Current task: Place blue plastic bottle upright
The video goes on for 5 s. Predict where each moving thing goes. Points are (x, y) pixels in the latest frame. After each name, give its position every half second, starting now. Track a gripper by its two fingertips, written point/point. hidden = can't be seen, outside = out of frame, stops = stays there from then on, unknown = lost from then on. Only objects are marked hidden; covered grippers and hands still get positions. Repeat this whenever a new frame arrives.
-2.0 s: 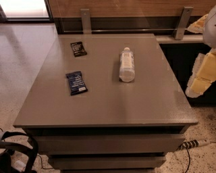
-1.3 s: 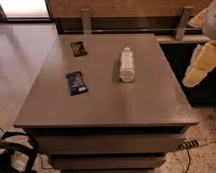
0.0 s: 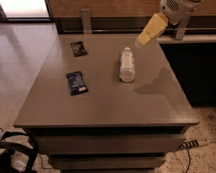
robot gripper with yellow fingers: (137, 46)/(173, 22) (131, 46)/(172, 29) (125, 46)/(171, 35) (117, 46)/(167, 42) (108, 47)/(156, 51) (104, 49)/(150, 56) (101, 53)/(146, 60) (102, 61)/(146, 64) (108, 71)/(139, 70) (112, 71)/(137, 69) (115, 71)/(133, 69)

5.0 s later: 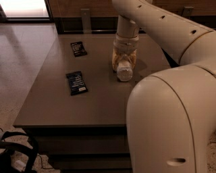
clear plastic bottle with blue label: (125, 65) (133, 56) (141, 48) (148, 39) (152, 30) (154, 26) (153, 28) (151, 31) (148, 33) (146, 33) (145, 34)
robot gripper with yellow fingers: (115, 71)/(133, 69) (123, 63)/(141, 60) (131, 55)/(150, 51) (138, 47)/(155, 42) (141, 38)/(152, 31) (143, 34)/(150, 25) (143, 39)/(148, 30) (141, 42)/(147, 32) (140, 45)/(145, 34) (137, 44)/(142, 32) (136, 46)/(141, 34)

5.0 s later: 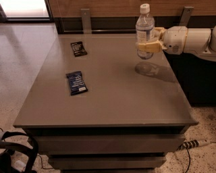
clear plastic bottle with blue label: (145, 34) (144, 38) (142, 43) (140, 48) (139, 53) (138, 58) (137, 59) stops
robot gripper with yellow fingers: (136, 46)/(141, 34) (135, 50)/(140, 38) (133, 54)/(137, 43) (131, 59)/(135, 48) (129, 64)/(134, 52) (129, 68)/(134, 56) (127, 69)/(132, 57) (127, 69)/(132, 57) (127, 69)/(132, 57) (128, 79)/(134, 50) (128, 82)/(135, 48)

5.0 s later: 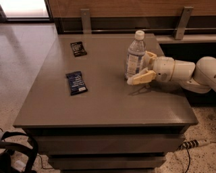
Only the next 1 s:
robot gripper with yellow fingers: (128, 82)/(135, 48) (133, 80)/(143, 47) (147, 76)/(161, 46)

